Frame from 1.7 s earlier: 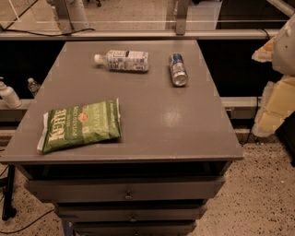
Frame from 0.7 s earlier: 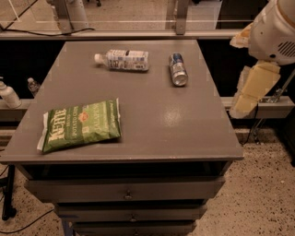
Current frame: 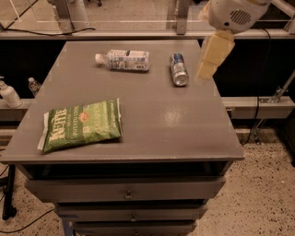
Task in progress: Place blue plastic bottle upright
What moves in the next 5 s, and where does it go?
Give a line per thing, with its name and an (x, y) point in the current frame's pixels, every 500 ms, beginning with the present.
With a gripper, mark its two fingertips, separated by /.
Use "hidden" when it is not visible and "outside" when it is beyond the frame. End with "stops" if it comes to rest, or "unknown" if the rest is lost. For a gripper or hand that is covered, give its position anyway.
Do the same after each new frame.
robot gripper with yellow fingers: (199, 82)/(199, 17) (181, 74)/(183, 12) (164, 66)/(166, 7) (139, 62)/(144, 9) (118, 60)/(123, 12) (105, 66)/(109, 21) (103, 71)/(107, 29) (106, 75)/(110, 35) (108, 73)/(111, 42) (108, 70)/(111, 51) (106, 64)/(109, 49)

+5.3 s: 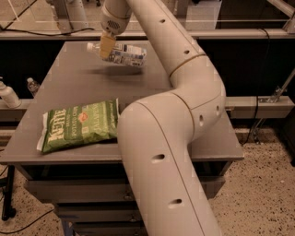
clear plastic bottle with blue label: (119, 53) (114, 40) (112, 32) (111, 27) (112, 30) (115, 36) (116, 38) (122, 48) (127, 59) (132, 63) (134, 65)
robot gripper with yellow fingers: (104, 59)/(107, 45) (96, 40)/(101, 27) (93, 25)/(98, 14) (91, 12)/(96, 4) (94, 15)/(100, 6) (98, 23)/(104, 12) (100, 25)/(106, 14) (107, 37)/(114, 27) (115, 49)/(122, 38) (121, 54)/(130, 43) (125, 55)/(134, 44)

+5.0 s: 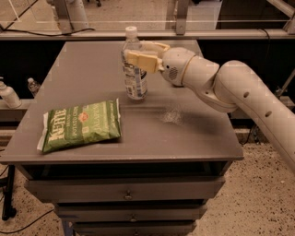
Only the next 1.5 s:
robot gripper with yellow fingers: (125, 55)/(134, 44) (128, 56)/(138, 45) (130, 56)/(142, 46) (127, 67)/(160, 44)

